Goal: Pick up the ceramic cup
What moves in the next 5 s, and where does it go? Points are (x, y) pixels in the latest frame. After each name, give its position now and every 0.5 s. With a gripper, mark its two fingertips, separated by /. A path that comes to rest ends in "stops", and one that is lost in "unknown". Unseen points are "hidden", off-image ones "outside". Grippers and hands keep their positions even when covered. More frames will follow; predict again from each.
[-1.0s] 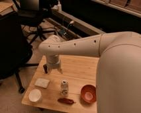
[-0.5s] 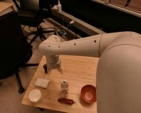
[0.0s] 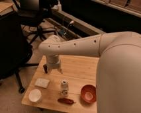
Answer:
white ceramic cup: (35, 96) (35, 96) (35, 96) (35, 96) (35, 96) (35, 96) (35, 96) (35, 96) (35, 96) (35, 96) (37, 91)
robot's right gripper: (50, 74)/(63, 73) (50, 74)/(63, 73) (50, 74)/(63, 73) (50, 74)/(63, 73) (50, 74)/(63, 73) (49, 74)/(63, 73) (39, 81)/(53, 76) (38, 95)/(52, 87) (35, 100)/(48, 91) (35, 95)/(48, 87) (37, 97)/(47, 91)

